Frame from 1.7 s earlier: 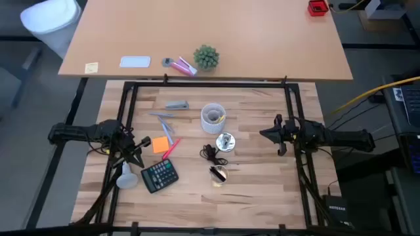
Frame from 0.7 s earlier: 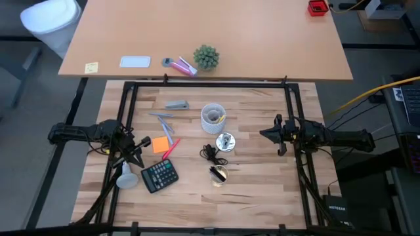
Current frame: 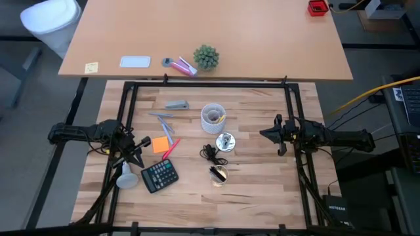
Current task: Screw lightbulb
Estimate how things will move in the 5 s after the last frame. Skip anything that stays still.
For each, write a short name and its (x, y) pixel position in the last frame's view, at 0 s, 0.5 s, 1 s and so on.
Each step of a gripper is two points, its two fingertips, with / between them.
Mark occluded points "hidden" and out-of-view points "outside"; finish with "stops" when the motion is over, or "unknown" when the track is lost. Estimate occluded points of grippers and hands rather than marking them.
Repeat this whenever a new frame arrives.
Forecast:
robot's left gripper: (144, 168)/(144, 168) (144, 168)/(144, 168) (141, 166)/(141, 166) (128, 160)/(128, 160) (130, 157)/(130, 157) (140, 139)/(140, 139) (150, 139)/(150, 139) (157, 121)/(157, 121) (157, 124)/(157, 124) (163, 156)/(163, 156) (133, 199)/(133, 199)

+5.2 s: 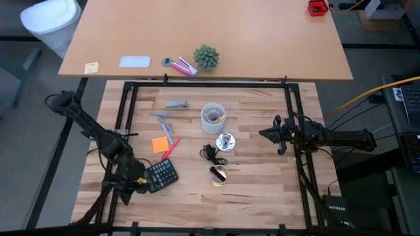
robot's left gripper: (127, 205)/(127, 205) (131, 196)/(131, 196) (130, 181)/(130, 181) (140, 160)/(140, 160) (162, 135)/(162, 135) (158, 123)/(158, 123) (140, 143)/(141, 143) (135, 134)/(142, 138) (136, 130)/(143, 132) (134, 127)/(142, 128) (132, 125)/(139, 127)

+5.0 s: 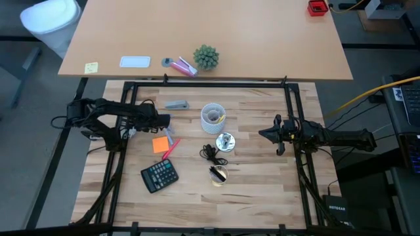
white light bulb: (133, 128) (133, 125) (138, 122) hidden hidden hidden (177, 105) (185, 105) (198, 114) (213, 125) (221, 130)
blue pen: (166, 125) (166, 125) (166, 125) (166, 125) (166, 125) (171, 125) stops
robot's left gripper: (132, 125)/(139, 127) (131, 124)/(138, 125) (135, 124)/(142, 124) (137, 123)/(142, 123) (148, 120)/(153, 121) (158, 119)/(163, 120) (169, 112)/(174, 112) (185, 108)/(190, 109) (207, 117)/(209, 121) (219, 128)/(221, 134) (231, 133)/(232, 139)
robot's right gripper: (259, 133)/(259, 133) (259, 135)/(259, 135) (259, 135)/(259, 135) (259, 134)/(259, 134) (259, 134)/(259, 134) (259, 134)/(259, 134) (259, 134)/(259, 134) (259, 132)/(259, 132) (260, 125)/(260, 125) (259, 123)/(259, 123) (252, 124)/(252, 124)

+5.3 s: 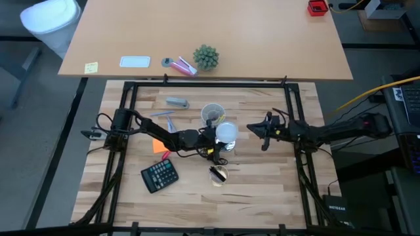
white light bulb: (226, 133) (226, 128) (226, 124) (227, 128) (227, 133) stops
white pen cup: (213, 119) (215, 115) (218, 111) stops
robot's left gripper: (231, 134)/(233, 140) (229, 126)/(231, 132) (227, 116)/(229, 121) (231, 131)/(233, 138) (231, 131)/(232, 138) (231, 132)/(232, 138) (231, 129)/(232, 135) stops
robot's right gripper: (247, 126)/(247, 126) (242, 128)/(242, 128) (242, 128)/(242, 127) (241, 130)/(241, 130) (242, 129)/(242, 128) (242, 128)/(242, 128) (243, 127)/(243, 126) (243, 126)/(243, 126) (243, 127)/(243, 126) (243, 128)/(243, 127) (242, 134)/(242, 133)

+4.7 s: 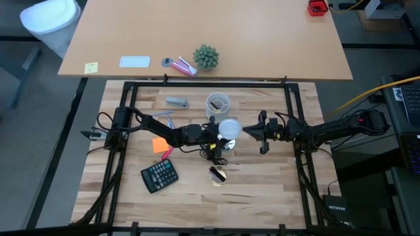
robot's right gripper: (243, 129)/(243, 129) (242, 134)/(242, 134) (242, 130)/(242, 130) (242, 129)/(242, 129) (242, 129)/(242, 129) (227, 134)/(227, 134) (222, 135)/(222, 135) (224, 137)/(224, 137) (227, 134)/(227, 134) stops

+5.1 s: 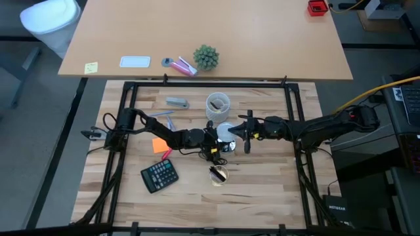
robot's left gripper: (229, 135)/(231, 141) (229, 135)/(231, 141) (229, 134)/(231, 141) (228, 132)/(230, 140) (228, 133)/(230, 142) (223, 133)/(226, 142) (218, 139)/(220, 148) (215, 139)/(217, 148) (218, 143)/(219, 153) (220, 143)/(221, 146) (220, 139)/(220, 140)

